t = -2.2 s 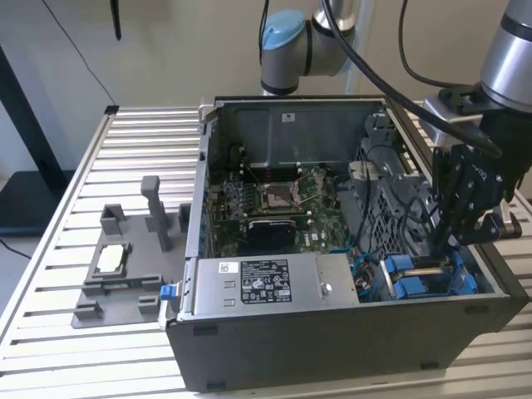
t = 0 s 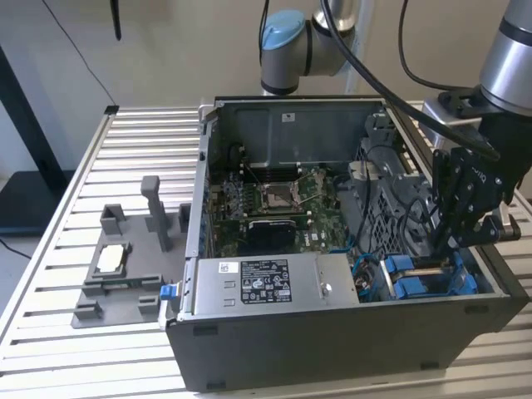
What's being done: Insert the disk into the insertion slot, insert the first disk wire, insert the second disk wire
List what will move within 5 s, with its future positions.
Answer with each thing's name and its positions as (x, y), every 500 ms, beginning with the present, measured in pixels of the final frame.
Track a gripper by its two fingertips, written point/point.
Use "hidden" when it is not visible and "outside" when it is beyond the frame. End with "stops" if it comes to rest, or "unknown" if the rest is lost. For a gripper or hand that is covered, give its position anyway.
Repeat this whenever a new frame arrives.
black Robotiq gripper: (434, 252)/(438, 257) (434, 252)/(438, 257) (434, 253)/(438, 258) (433, 254)/(437, 259) (432, 255)/(437, 260) (432, 254)/(437, 260) (432, 252)/(439, 261) (432, 250)/(441, 261) (431, 249)/(442, 262) (435, 241)/(446, 255) (440, 230)/(452, 246)

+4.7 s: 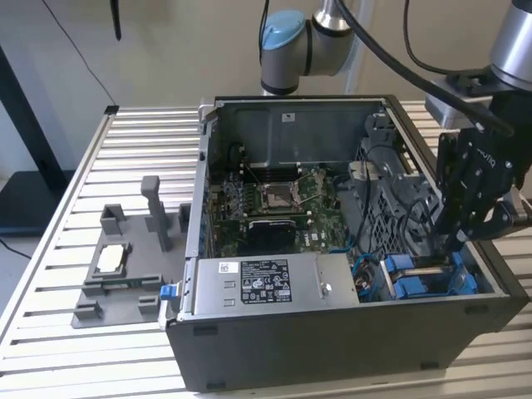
black Robotiq gripper: (436, 236)/(448, 251) (442, 227)/(454, 243) (446, 220)/(459, 237) (447, 216)/(460, 234) (449, 216)/(462, 234) (452, 216)/(466, 233) (456, 214)/(471, 231) (456, 212)/(471, 228) (456, 209)/(470, 225) (456, 206)/(470, 222) (456, 203)/(470, 219)

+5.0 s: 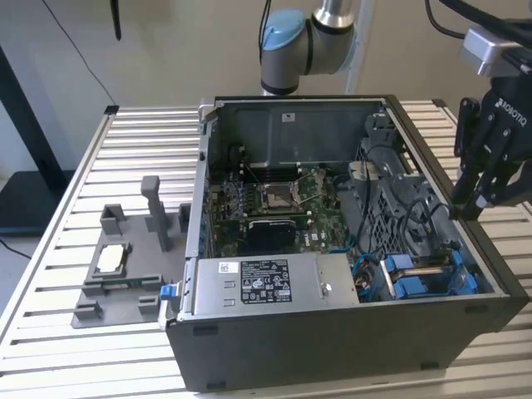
black Robotiq gripper: (456, 203)/(470, 219) (455, 204)/(468, 220) (454, 205)/(467, 221) (452, 203)/(465, 218) (450, 202)/(463, 217) (450, 201)/(462, 217) (450, 205)/(458, 216) (451, 209)/(455, 214) (451, 209)/(455, 214) (450, 207)/(454, 213) (448, 204)/(452, 210)

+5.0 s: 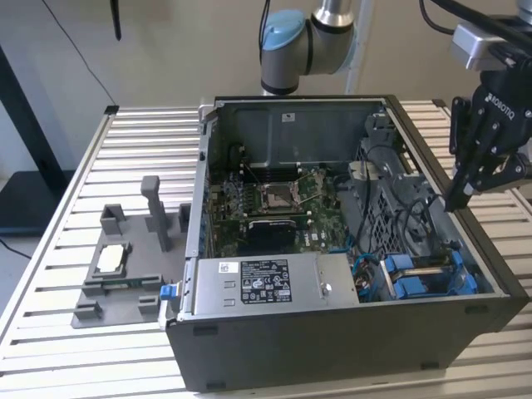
black disk cable with plug: (418, 212) (415, 209) (412, 208) (408, 207) (404, 207) (401, 209) (401, 213) (401, 215) (401, 217) stops
black Robotiq gripper: (448, 204)/(452, 210) (443, 204)/(447, 210) (437, 204)/(441, 210) (430, 204)/(434, 210) (422, 205)/(427, 211) (418, 208)/(423, 214) (419, 214)/(423, 220) (418, 219)/(423, 224) (419, 222)/(423, 228) (421, 224)/(425, 229) (422, 226)/(426, 232)

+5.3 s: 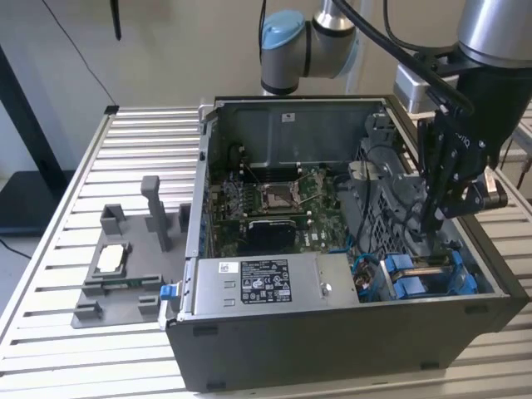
black Robotiq gripper: (422, 228)/(426, 234) (423, 232)/(428, 238) (424, 236)/(428, 242) (424, 237)/(428, 242) (424, 238)/(428, 244) (424, 240)/(428, 246) (423, 241)/(427, 247) (424, 243)/(428, 249) (424, 246)/(428, 251) stops

